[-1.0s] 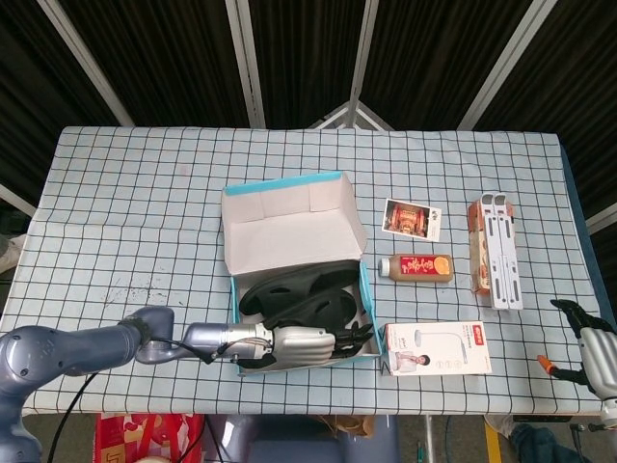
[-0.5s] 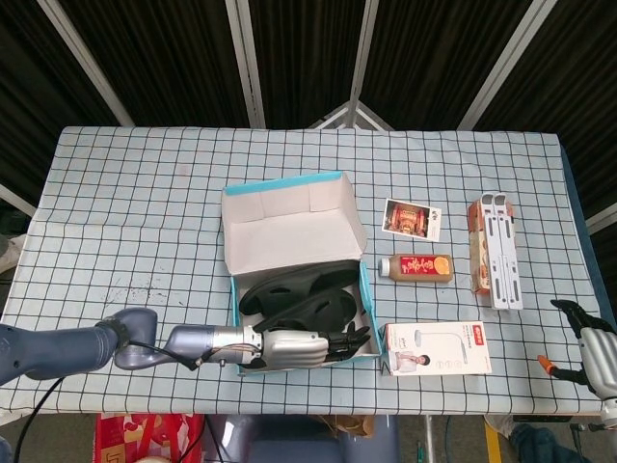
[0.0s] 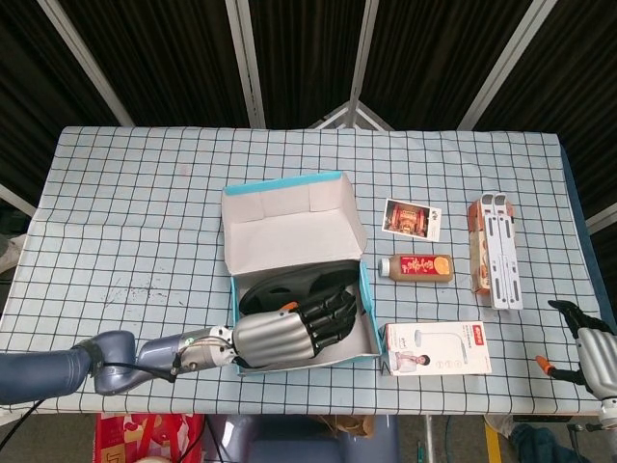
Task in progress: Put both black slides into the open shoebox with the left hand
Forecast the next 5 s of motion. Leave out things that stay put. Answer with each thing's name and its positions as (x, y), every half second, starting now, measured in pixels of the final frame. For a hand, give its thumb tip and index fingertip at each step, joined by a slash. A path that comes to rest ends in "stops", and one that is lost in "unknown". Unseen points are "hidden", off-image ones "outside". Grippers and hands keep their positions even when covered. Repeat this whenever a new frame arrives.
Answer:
left robot hand: (296, 304)/(347, 291) (286, 306)/(318, 275) (285, 319)/(300, 289) (293, 324)/(306, 299) (293, 332)/(310, 309) (288, 332)/(306, 315) (288, 329)/(309, 311) (275, 329)/(303, 297) (172, 322)/(185, 276) (61, 321)/(44, 265) (50, 319)/(32, 261)
right robot hand: (537, 357)/(549, 302) (535, 358)/(546, 303) (536, 358)/(546, 303) (537, 358)/(547, 303) (537, 358)/(548, 303) (538, 358)/(548, 303) (538, 357)/(548, 303) (537, 357)/(547, 303) (532, 355)/(541, 300) (517, 354)/(520, 299) (510, 353)/(511, 298)

